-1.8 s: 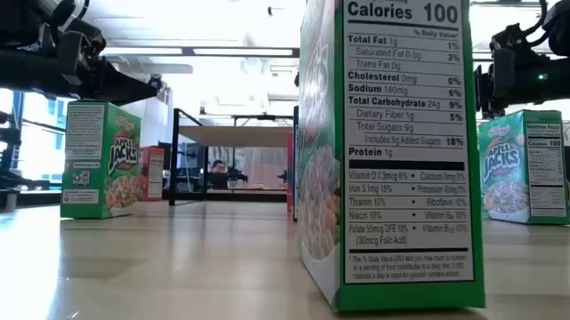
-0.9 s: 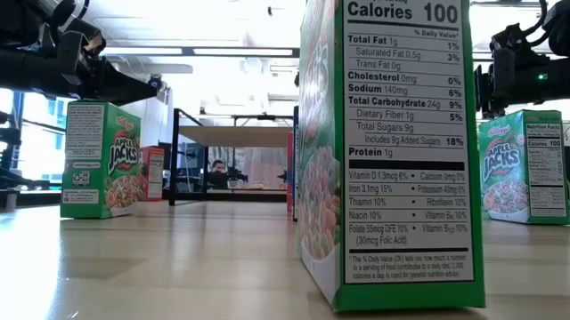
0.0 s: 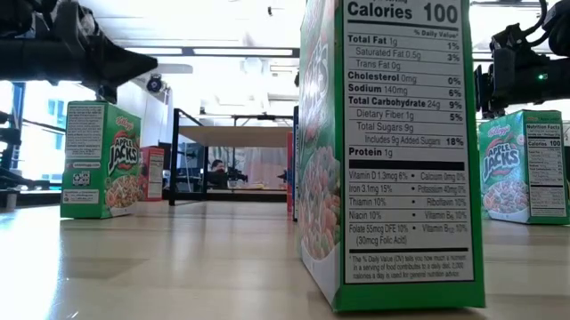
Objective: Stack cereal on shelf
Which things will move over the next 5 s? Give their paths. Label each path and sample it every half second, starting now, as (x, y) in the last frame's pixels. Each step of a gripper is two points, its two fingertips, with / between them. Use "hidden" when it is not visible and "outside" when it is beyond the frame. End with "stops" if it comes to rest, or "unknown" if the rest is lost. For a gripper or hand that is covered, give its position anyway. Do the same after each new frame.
robot's left gripper: (156, 61)/(156, 61) (160, 22)/(160, 22) (154, 27)/(154, 27) outside outside outside outside outside outside outside (123, 27)/(125, 8)

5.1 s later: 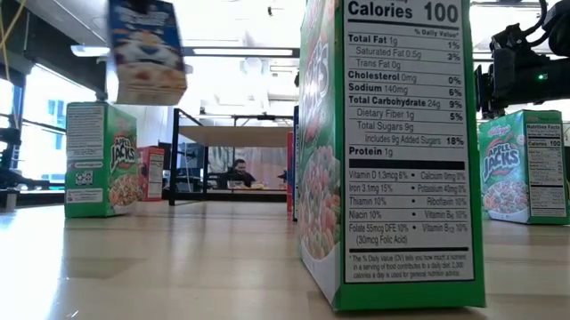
blue Frosted Flakes box: (146, 50) (232, 35) (244, 75) (252, 102) (254, 107) stops
robot's left gripper: (145, 34)/(145, 16) (228, 24)/(225, 13) (245, 65)/(244, 62) (252, 94)/(252, 93) (253, 95)/(253, 94) (255, 82)/(257, 82) (251, 49)/(252, 45) (256, 98)/(256, 97) (251, 126)/(251, 126) (254, 135)/(254, 135) (247, 135)/(247, 135)

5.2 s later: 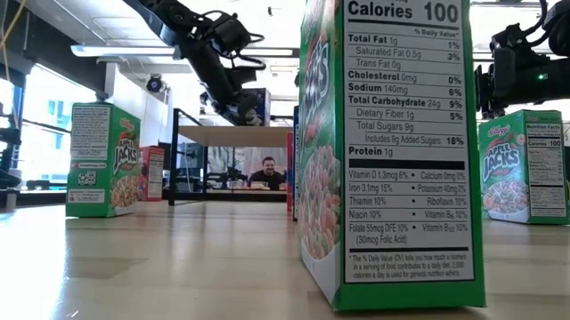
robot's left gripper: (246, 128)/(247, 128) (267, 127)/(268, 127) (265, 126)/(265, 126) (275, 119)/(275, 119) (305, 89)/(305, 89) (307, 61)/(307, 61) (285, 49)/(285, 49) (242, 50)/(242, 50) (240, 60)/(240, 60) (238, 68)/(238, 68) (235, 68)/(235, 68)
robot's right gripper: (427, 113)/(427, 113) (427, 113)/(427, 113) (427, 113)/(427, 113) (427, 113)/(427, 113) (427, 113)/(427, 113) (427, 113)/(427, 113) (427, 113)/(427, 113) (427, 113)/(427, 113) (428, 91)/(428, 91) (437, 55)/(437, 55) (414, 46)/(413, 49)

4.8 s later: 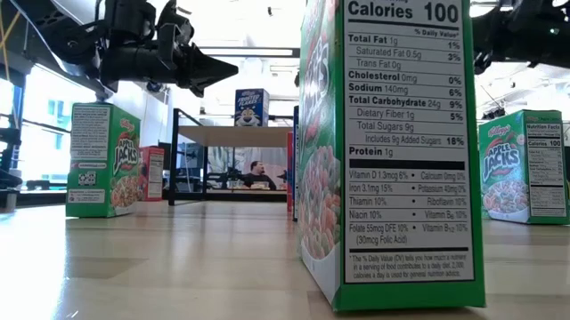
red Froot Loops box: (310, 173) (310, 173) (310, 173) (310, 173) (310, 173) (310, 173) (309, 173) (304, 159) (284, 90) (293, 86) (295, 95)
robot's left gripper: (238, 70)/(238, 70) (230, 70)/(230, 70) (227, 72)/(227, 72) (224, 84)/(224, 84) stops
robot's right gripper: (433, 45)/(433, 45) (377, 50)/(377, 57) (327, 78)/(330, 92) (302, 119)/(308, 129) (314, 162)/(317, 165) (313, 164)/(315, 166) (313, 163)/(315, 166) (313, 159)/(314, 162) (287, 67)/(287, 74) (302, 90)/(303, 91) (301, 106)/(303, 106)

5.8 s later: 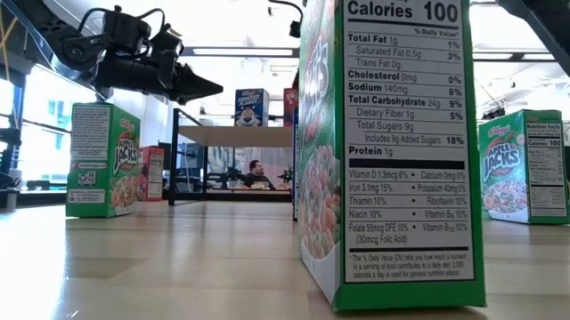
robot's left gripper: (223, 88)/(223, 88) (223, 88)/(223, 88) (223, 88)/(223, 88) (223, 88)/(223, 88) (240, 91)/(240, 91) (259, 106)/(259, 106) (266, 106)/(266, 106) (264, 105)/(264, 105) (236, 84)/(236, 84) (231, 103)/(231, 103) (238, 105)/(238, 105)
robot's right gripper: (293, 99)/(297, 98) (315, 80)/(317, 81) (317, 131)/(318, 131) (308, 135)/(308, 135) (316, 110)/(316, 110) stops

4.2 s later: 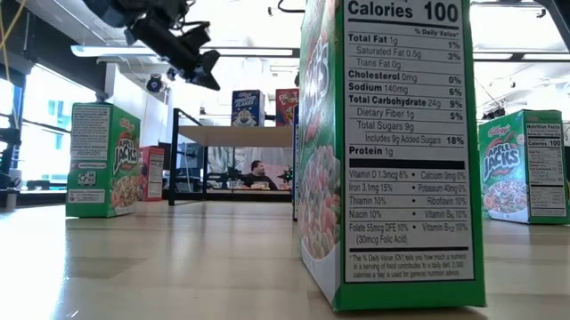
robot's left gripper: (221, 89)/(221, 89) (235, 106)/(235, 106) (235, 102)/(235, 102) (223, 89)/(223, 89) (222, 79)/(222, 79) (219, 80)/(219, 80) (219, 68)/(219, 68) (218, 76)/(218, 76) (221, 61)/(221, 61) (217, 71)/(217, 71) (217, 74)/(217, 74)
robot's right gripper: (314, 108)/(314, 108) (313, 107)/(313, 107) (314, 108)/(314, 108) (311, 107)/(311, 107) (323, 91)/(323, 91) (389, 59)/(389, 59) (472, 83)/(494, 84) (494, 130)/(546, 133) (484, 156)/(532, 158) (483, 152)/(510, 155) (377, 67)/(389, 76)

